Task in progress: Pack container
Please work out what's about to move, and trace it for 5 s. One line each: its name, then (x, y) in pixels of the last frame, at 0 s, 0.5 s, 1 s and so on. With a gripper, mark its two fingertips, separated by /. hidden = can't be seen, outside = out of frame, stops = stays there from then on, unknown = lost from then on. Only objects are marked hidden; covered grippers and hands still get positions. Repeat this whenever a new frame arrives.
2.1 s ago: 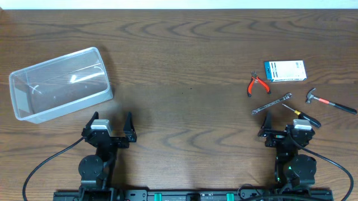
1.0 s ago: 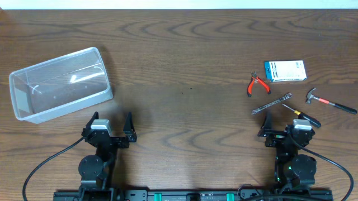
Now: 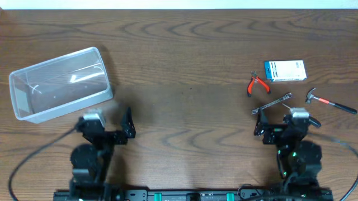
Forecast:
clear plastic container: (60, 85) (60, 85) (64, 84) (72, 82) (80, 80) (112, 82) (120, 83) (120, 83) (120, 83) (133, 82) (154, 81)
robot's left gripper: (100, 108)/(128, 107) (96, 102)/(127, 95) (76, 69)/(97, 63) (85, 70)/(91, 67) (117, 74)/(122, 72) (167, 82)/(171, 81) (123, 62)/(133, 59) (42, 98)/(52, 87) (46, 102)/(52, 94) (82, 82)/(88, 75) (106, 77)/(113, 72)
robot's right gripper: (259, 108)/(289, 108) (254, 103)/(285, 104) (250, 102)/(276, 103) (250, 103)/(275, 103) (250, 103)/(275, 103) (250, 95)/(276, 94) (250, 92)/(273, 87) (213, 64)/(216, 62) (185, 83)/(185, 83) (178, 86)/(178, 86) (190, 59)/(190, 59)

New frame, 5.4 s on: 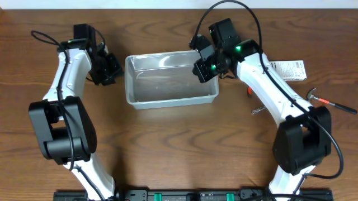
clear plastic container: (172, 79) (175, 79) (177, 80) (180, 82) stops
robot's left gripper: (118, 76)/(125, 72) (120, 76)/(127, 72) (120, 76)/(127, 72) (120, 77)/(127, 72) (117, 78)/(129, 72) (73, 69)/(97, 60) (71, 89)/(98, 79) (71, 89)/(98, 78) (71, 89)/(98, 78) (72, 90)/(98, 79) (72, 92)/(98, 81)
robot's right gripper: (194, 74)/(194, 74) (213, 96)/(213, 96) (218, 90)/(218, 90) (223, 98)/(223, 98) (221, 92)/(221, 92) (228, 35)/(252, 33) (259, 61)/(288, 60) (240, 82)/(265, 81) (240, 85)/(262, 86) (240, 90)/(261, 92) (247, 92)/(253, 93)

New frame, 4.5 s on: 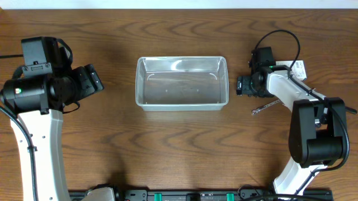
red-handled pliers: hidden hidden hidden hidden hidden (187, 89) (181, 96) (180, 98) stops
robot's right gripper: (240, 90)/(261, 92) (247, 92)/(253, 93) (249, 92)/(252, 93) (250, 92)/(252, 93) (217, 67)/(219, 65) (188, 99)/(188, 97) (188, 104)/(190, 97) (197, 70)/(210, 59) (262, 30)/(289, 45) (295, 33)/(305, 59) (282, 54)/(290, 77)

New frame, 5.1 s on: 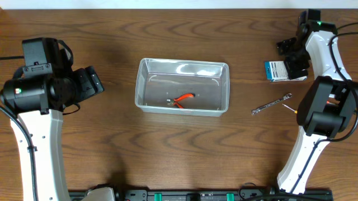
white and blue box: (285, 71) (285, 71) (285, 71) (285, 71) (285, 73) (277, 64) (261, 56) (201, 60) (193, 83) (191, 89) (192, 89)
robot's right gripper: (281, 55)/(289, 78) (282, 59)/(289, 81) (285, 60)/(291, 82) (284, 62)/(290, 84) (281, 65)/(288, 81) (277, 66)/(287, 81) (254, 37)/(273, 44) (192, 71)/(201, 52) (189, 94)/(194, 78) (187, 97)/(196, 76) (257, 49)/(287, 62)

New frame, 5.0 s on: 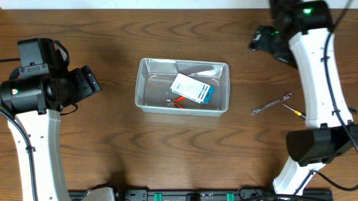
silver wrench: (272, 104) (272, 104) (272, 104) (272, 103) (270, 101) (268, 97) (265, 95) (228, 43) (213, 62) (199, 80) (200, 80)
robot's right gripper: (260, 50)/(288, 65) (265, 82)/(280, 103) (256, 88)/(269, 108) (258, 91)/(269, 108) (261, 95)/(267, 104) (263, 99)/(263, 99) (260, 97)/(260, 98) (223, 51)/(224, 51) (196, 80)/(196, 79) (194, 90)/(196, 80) (207, 59)/(229, 44)

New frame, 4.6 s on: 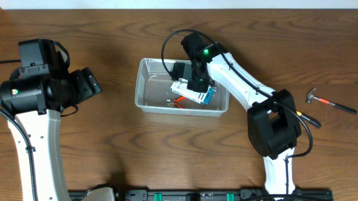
silver wrench: (196, 84) (201, 79) stops
black and yellow screwdriver: (303, 116) (303, 116) hidden hidden hidden (303, 116) (303, 116) (303, 116) (303, 115) (303, 109) (286, 85)
robot's right gripper: (194, 90)/(196, 80) (233, 50)/(262, 41) (289, 74)/(319, 82) (277, 101)/(313, 93) (276, 116)/(304, 107) (295, 119)/(318, 105) (303, 125)/(325, 113) (299, 125)/(317, 115) (302, 121)/(312, 115) (306, 118)/(308, 117) (290, 103)/(293, 102)

